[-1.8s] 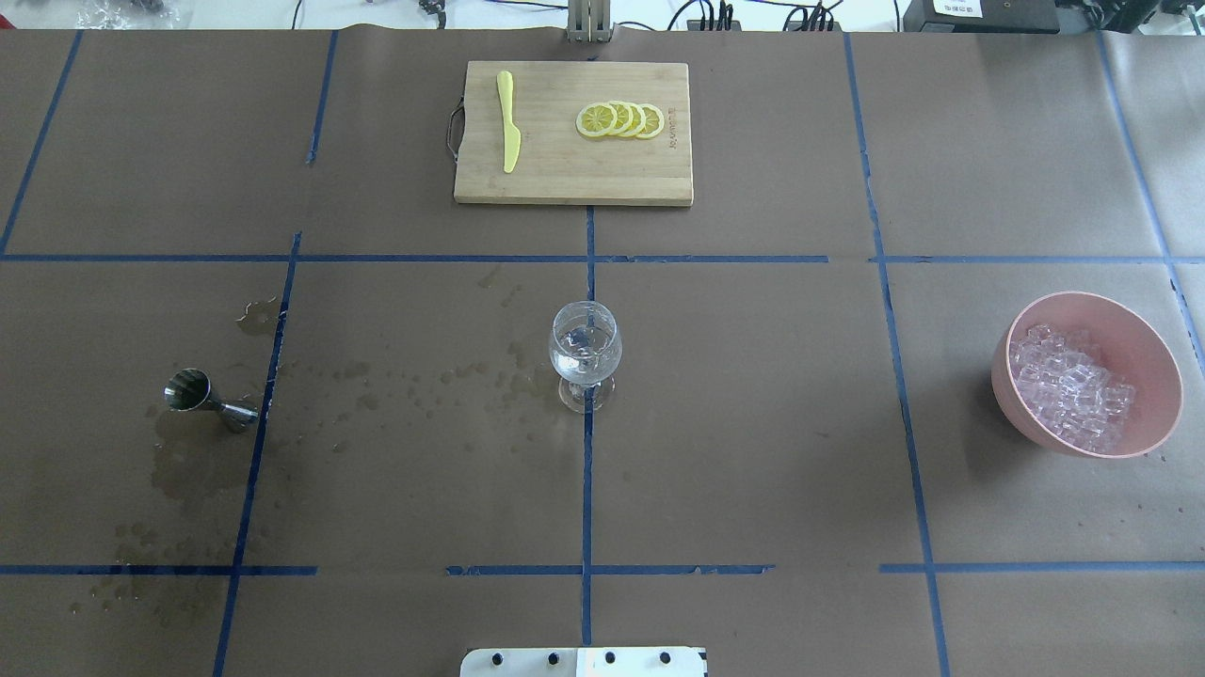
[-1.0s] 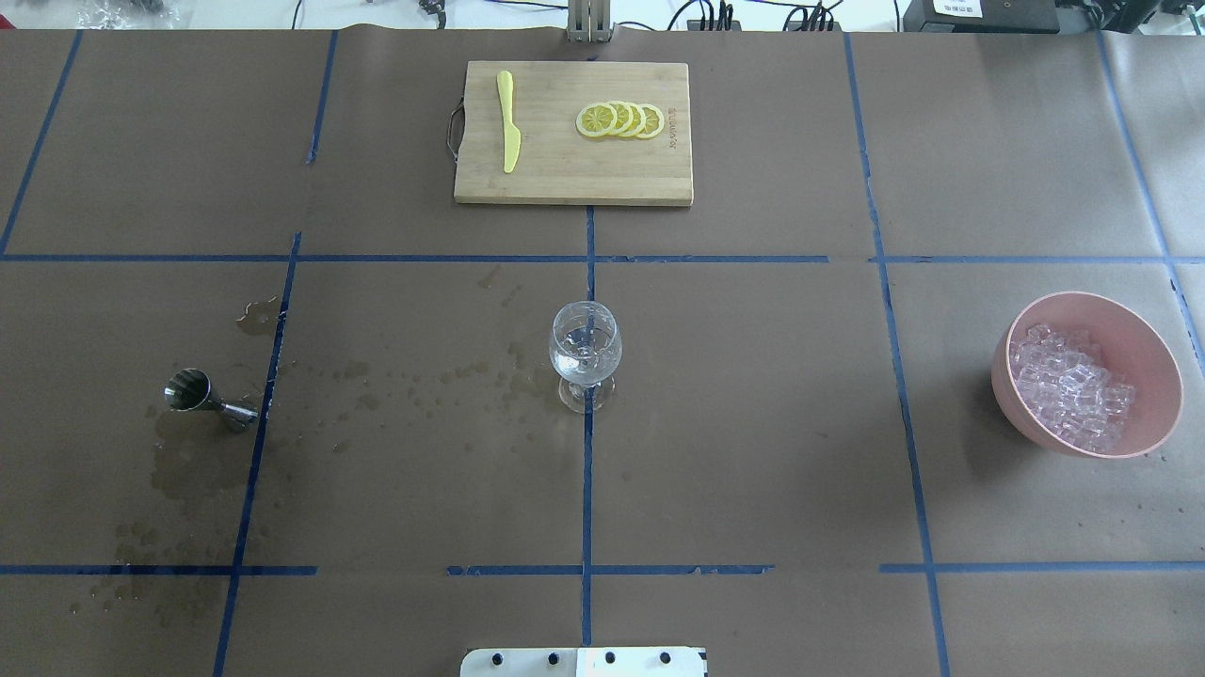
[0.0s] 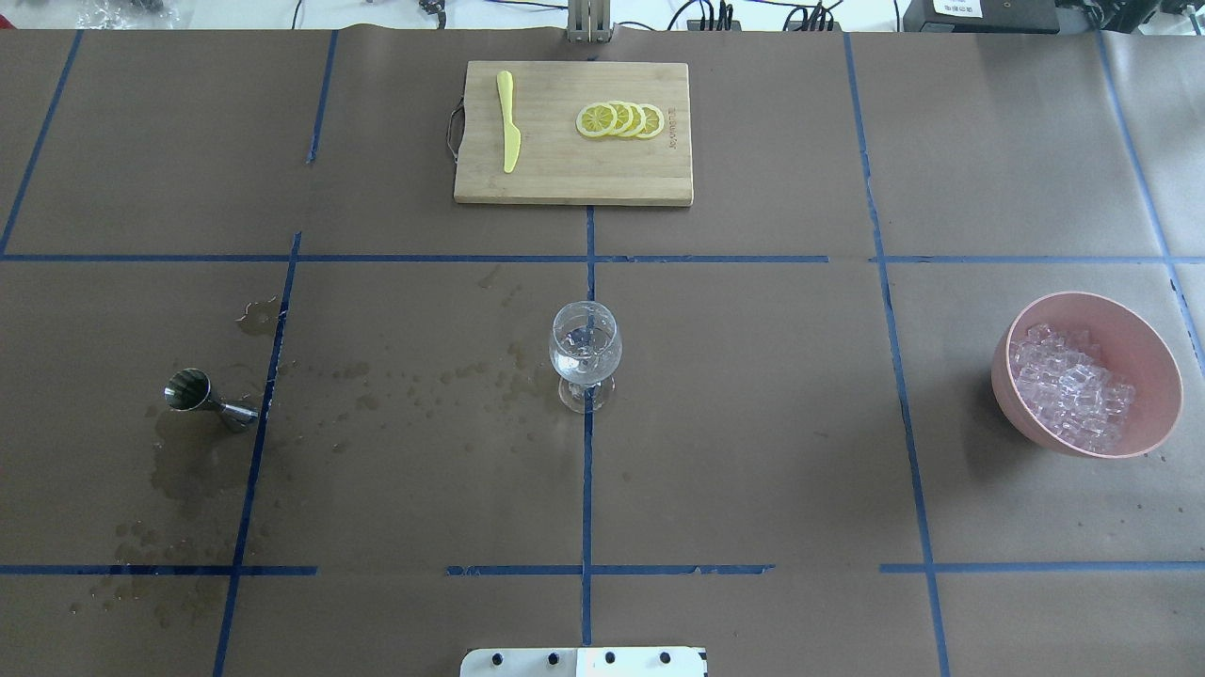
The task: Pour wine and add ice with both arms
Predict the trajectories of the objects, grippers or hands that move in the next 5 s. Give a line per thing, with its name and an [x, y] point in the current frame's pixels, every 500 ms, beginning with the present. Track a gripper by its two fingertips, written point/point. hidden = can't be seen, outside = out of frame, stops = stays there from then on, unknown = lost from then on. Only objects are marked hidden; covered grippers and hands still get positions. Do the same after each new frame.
robot's left gripper: outside outside outside/[44, 205] [60, 230]/[131, 263] [128, 321]/[200, 346] [145, 369]/[217, 392] [170, 386]/[241, 408] [184, 393]/[253, 413] [202, 393]/[261, 410] [210, 391]/[245, 401] [207, 391]/[242, 402]

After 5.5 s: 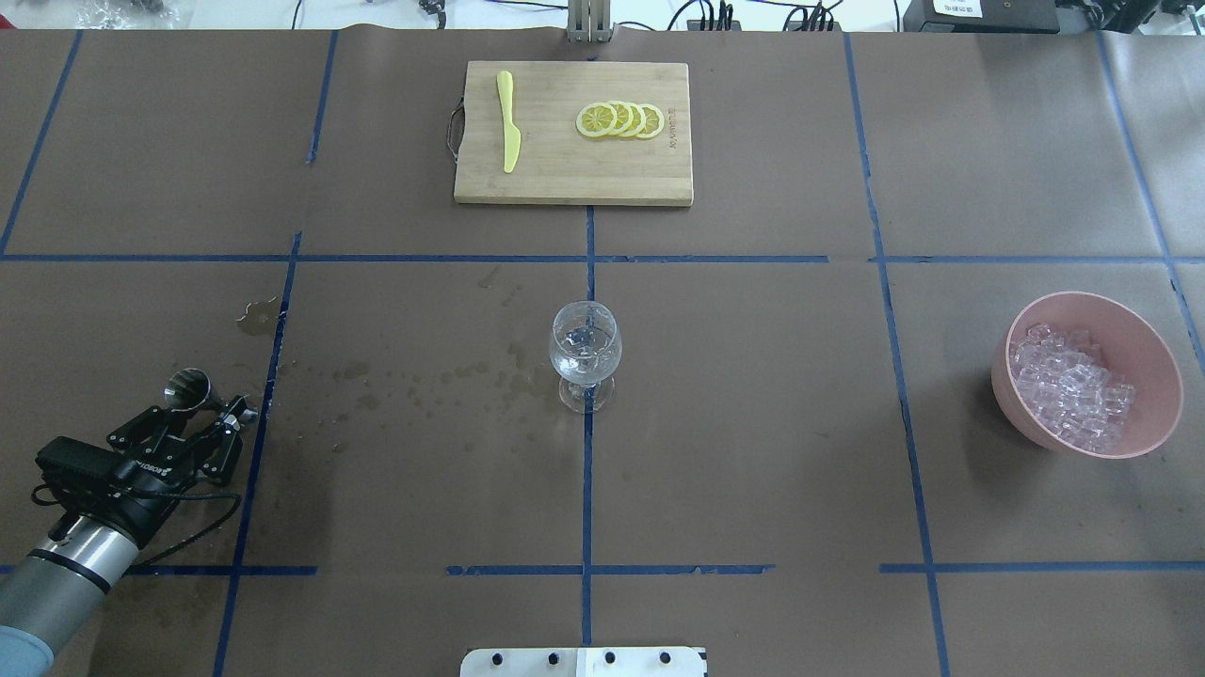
steel jigger: [209, 401] [209, 395] [232, 373] [258, 348] [341, 311] [438, 286] [507, 282] [526, 284] [522, 282] [521, 287] [520, 292]
robot's left gripper: [209, 392]/[242, 401] [218, 391]/[233, 395] [216, 381]/[231, 387] [265, 339]/[281, 347] [343, 302]/[360, 309] [438, 276]/[456, 284] [496, 277]/[513, 287] [511, 269]/[524, 282] [510, 262]/[521, 276] [507, 257]/[514, 271] [511, 266]/[516, 280]

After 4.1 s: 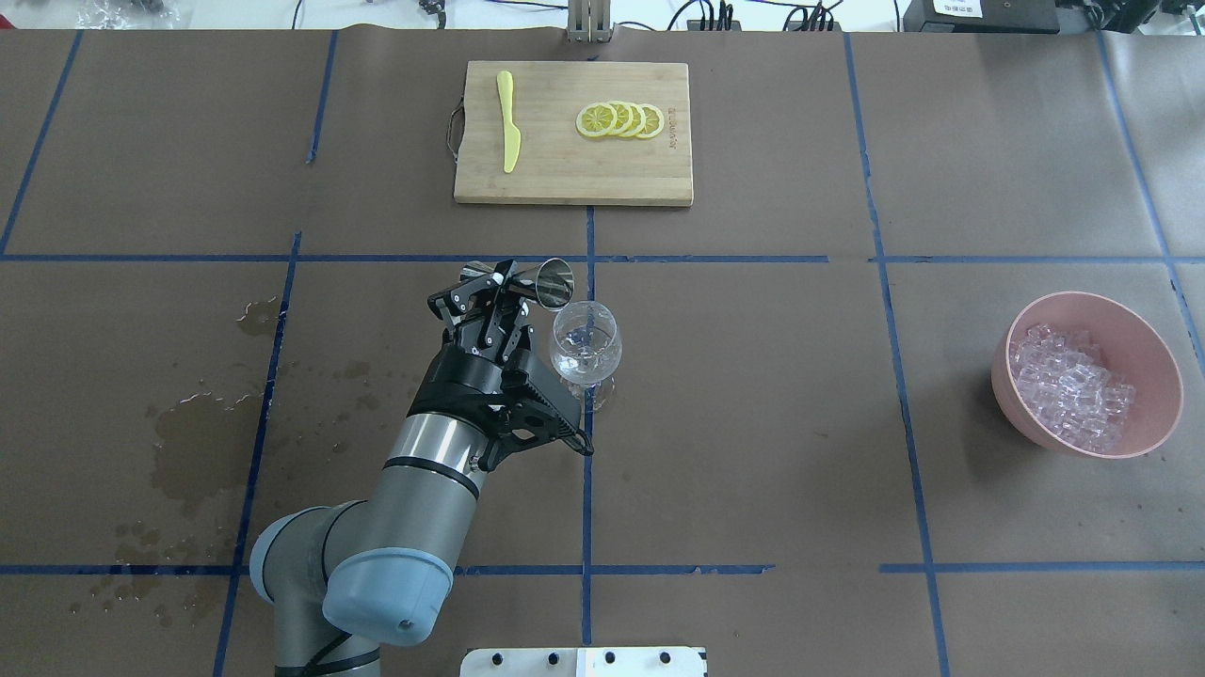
steel jigger: [522, 282] [521, 288] [520, 293] [520, 298] [521, 301] [511, 297] [476, 288] [440, 279] [368, 282] [232, 308] [201, 323]
robot's left gripper: [510, 261]/[520, 275] [507, 258]/[514, 272] [511, 267]/[516, 281] [515, 275]/[518, 288] [517, 276]/[518, 289] [522, 273]/[524, 286] [521, 251]/[527, 266] [467, 250]/[477, 265] [359, 245]/[370, 260] [242, 283]/[255, 299] [185, 317]/[199, 332]

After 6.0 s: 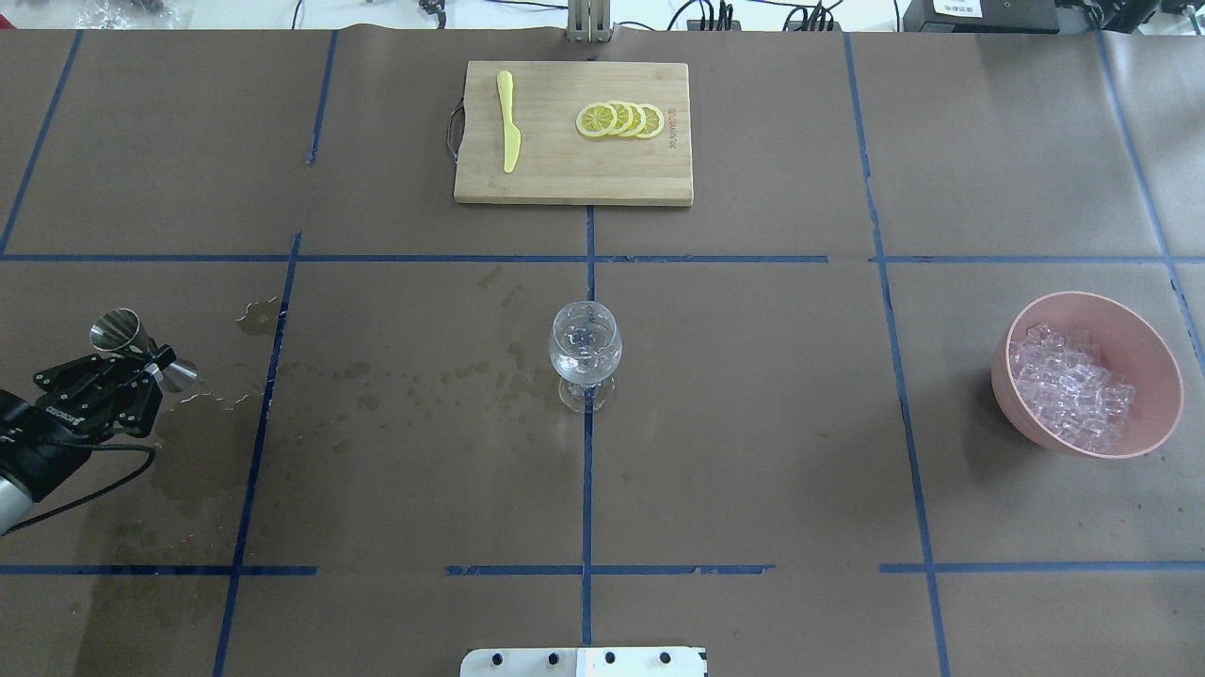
steel jigger: [141, 352] [167, 370] [192, 389] [211, 404] stops
robot's left gripper: [157, 345]/[171, 352] [186, 372]/[200, 378] [217, 387]/[231, 392] [223, 397]/[237, 403] [225, 400]/[239, 406] [217, 398]/[246, 411] [187, 389]/[243, 410] [156, 367]/[226, 387] [143, 346]/[216, 369] [143, 312]/[220, 347] [111, 210]/[188, 257]

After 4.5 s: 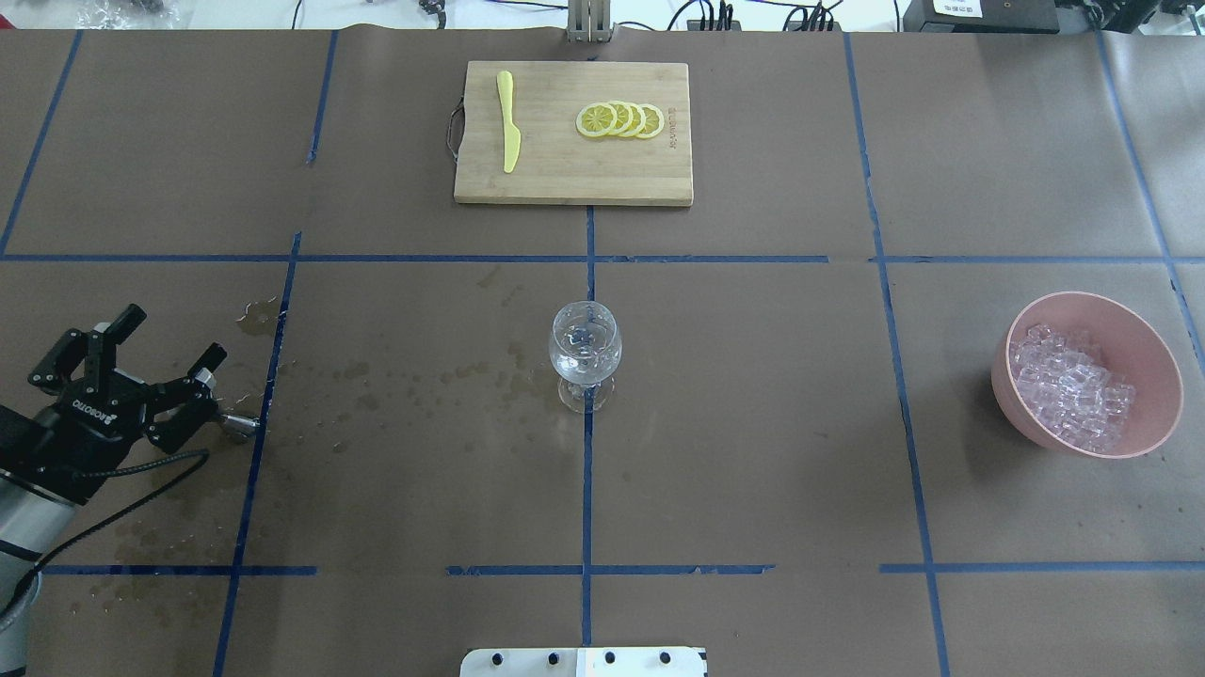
robot's left gripper: [143, 312]/[220, 347] [111, 210]/[188, 257] outside/[69, 146] outside outside outside outside outside stops
robot's right gripper: outside outside outside outside outside outside [1188, 261]/outside [1084, 306]/[1158, 291] [1069, 356]/[1130, 324] [1071, 378]/[1121, 342] [1062, 393]/[1106, 357]

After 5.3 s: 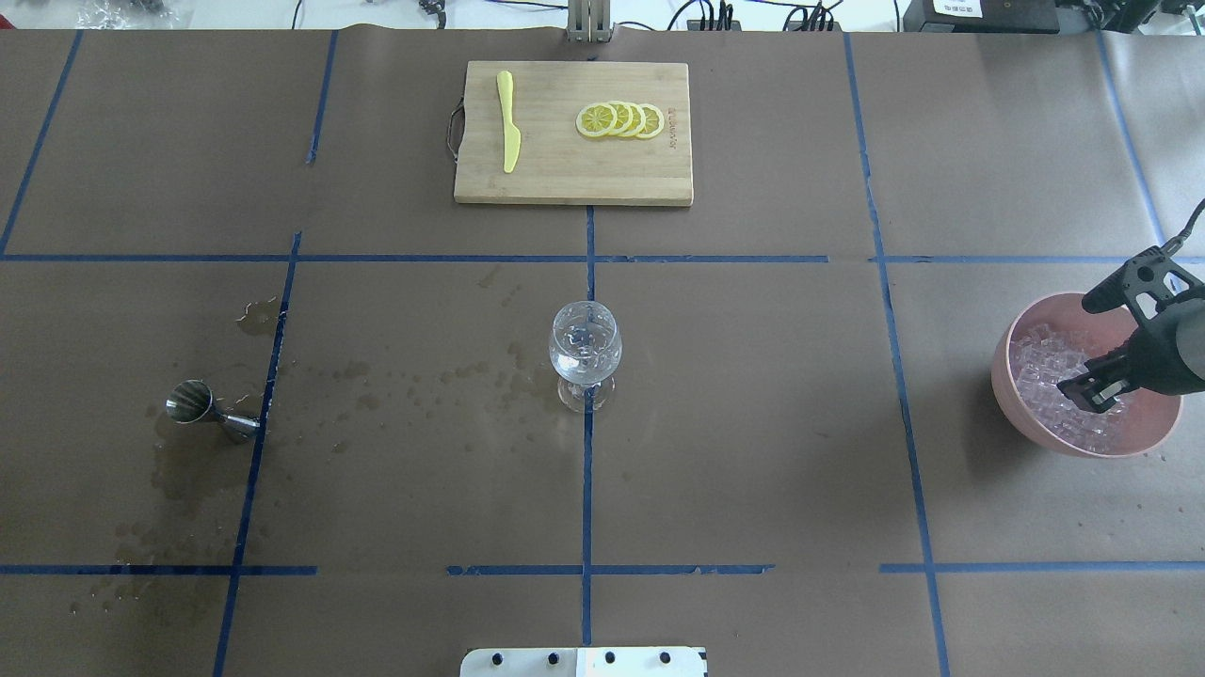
clear ice cube: [1073, 395] [1072, 395] [1064, 379] [1041, 327] hidden hidden hidden hidden hidden hidden hidden
robot's right gripper: [1066, 389]/[1092, 368] [1067, 390]/[1091, 370] [1065, 375]/[1079, 363] [1024, 297]/[1041, 288] [870, 250]/[893, 246] [701, 298]/[727, 295] [597, 319]/[622, 315] [572, 329]/[597, 324] [577, 330]/[601, 326] [554, 330]/[622, 317] [567, 303]/[657, 286]

